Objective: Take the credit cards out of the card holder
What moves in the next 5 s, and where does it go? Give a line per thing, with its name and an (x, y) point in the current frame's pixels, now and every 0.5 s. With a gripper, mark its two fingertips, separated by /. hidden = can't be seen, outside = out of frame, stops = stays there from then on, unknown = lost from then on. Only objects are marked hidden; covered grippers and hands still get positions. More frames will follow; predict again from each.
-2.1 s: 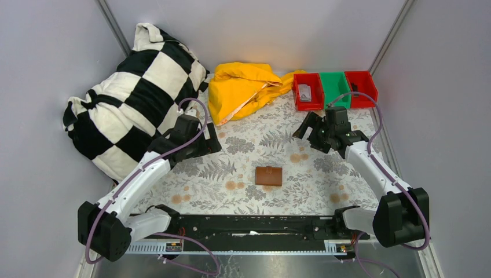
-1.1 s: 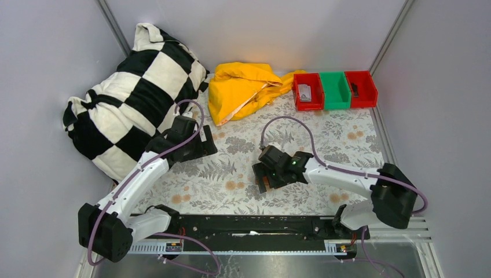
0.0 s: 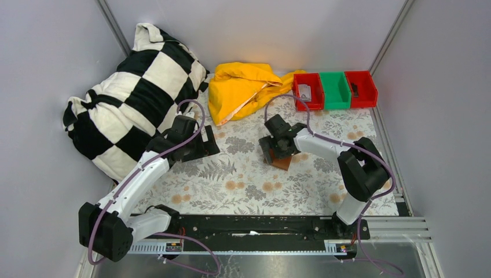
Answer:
brown leather card holder: (279, 160) (276, 159) (273, 161) (272, 161) (271, 161) (269, 160) (268, 159) (268, 161) (269, 165) (267, 164) (266, 153)
robot's right gripper: (270, 162)/(289, 154) (275, 148)/(294, 146) (267, 155)/(284, 154) (261, 163)/(276, 167) (268, 159)/(280, 166) (270, 162)/(277, 167) (271, 163)/(271, 163) (274, 161)/(274, 161) (282, 165)/(282, 165) (267, 164)/(267, 164) (262, 162)/(262, 162)

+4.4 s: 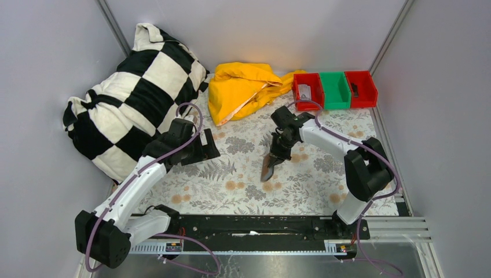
brown leather card holder: (268, 167) (266, 155) (264, 143) (270, 151) (272, 164) (272, 164) (272, 164) (270, 164) (265, 164) stops
robot's left gripper: (199, 159)/(219, 154) (197, 160)/(218, 155) (198, 161)/(218, 156) (198, 162)/(218, 157) (197, 161)/(218, 157) (197, 161)/(217, 156) (198, 163)/(219, 159) (201, 165)/(222, 162) (204, 166)/(224, 163) (213, 162)/(234, 161) (243, 155)/(262, 156)
robot's right gripper: (269, 166)/(269, 166) (263, 162)/(263, 162) (263, 146)/(263, 146) (281, 157)/(281, 157) (258, 171)/(264, 169) (264, 150)/(278, 149) (274, 159)/(286, 162) (271, 163)/(280, 167) (273, 167)/(274, 168) (269, 163)/(275, 167) (268, 159)/(275, 165)

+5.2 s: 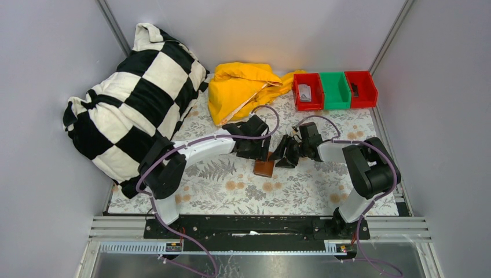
brown leather card holder: (264, 164) (264, 164) (264, 164) (264, 163) (258, 162) (249, 163) (247, 165) (251, 164) stops
robot's left gripper: (250, 157)/(266, 160) (256, 161)/(267, 165) (259, 159)/(265, 161) (262, 159)/(262, 159) (249, 155)/(249, 155) (245, 154)/(245, 154) (239, 158)/(239, 158) (244, 158)/(244, 158) (247, 152)/(247, 152) stops
robot's right gripper: (268, 159)/(275, 165) (269, 161)/(276, 167) (269, 161)/(276, 167) (269, 161)/(276, 167) (267, 159)/(278, 167) (265, 156)/(277, 162) (254, 159)/(262, 162) (261, 151)/(268, 154) (262, 151)/(266, 152) (249, 157)/(253, 157) (254, 166)/(257, 167)

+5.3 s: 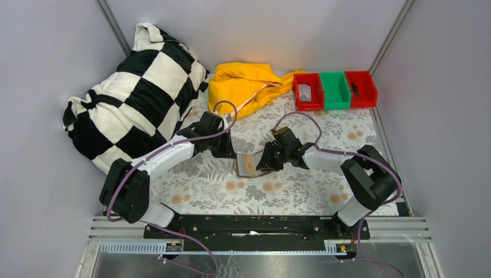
robot's left gripper: (236, 157)/(236, 157) (229, 160)/(229, 160) (228, 146)/(238, 146) (237, 156)/(247, 155) (242, 157)/(249, 157) (244, 160)/(248, 160) (245, 159)/(249, 159) (237, 159)/(241, 158) (236, 165)/(240, 164) (237, 166)/(240, 165) (240, 165)/(243, 165)
robot's right gripper: (256, 168)/(260, 169) (258, 168)/(262, 169) (254, 158)/(258, 159) (264, 161)/(268, 162) (264, 162)/(267, 163) (260, 153)/(263, 154) (253, 153)/(257, 154) (247, 152)/(250, 153) (245, 156)/(248, 156) (253, 166)/(257, 167) (253, 163)/(257, 165)

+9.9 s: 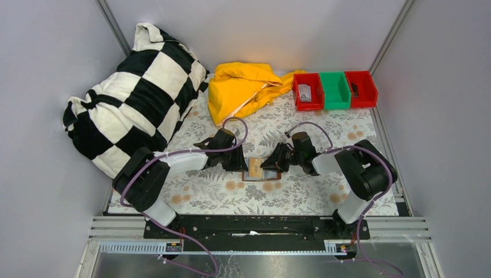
gold credit card: (256, 168) (256, 167) (255, 167) (256, 167) (258, 168) (261, 169) (262, 169) (262, 169) (262, 169) (265, 169) (269, 170)
robot's right gripper: (261, 166)/(263, 167) (260, 166)/(262, 168) (261, 166)/(261, 166) (261, 166)/(261, 166) (266, 166)/(266, 166) (268, 166)/(270, 168) (266, 164)/(268, 166) (267, 165)/(270, 167) (267, 166)/(269, 168) (268, 168)/(268, 168) (274, 168)/(274, 168)

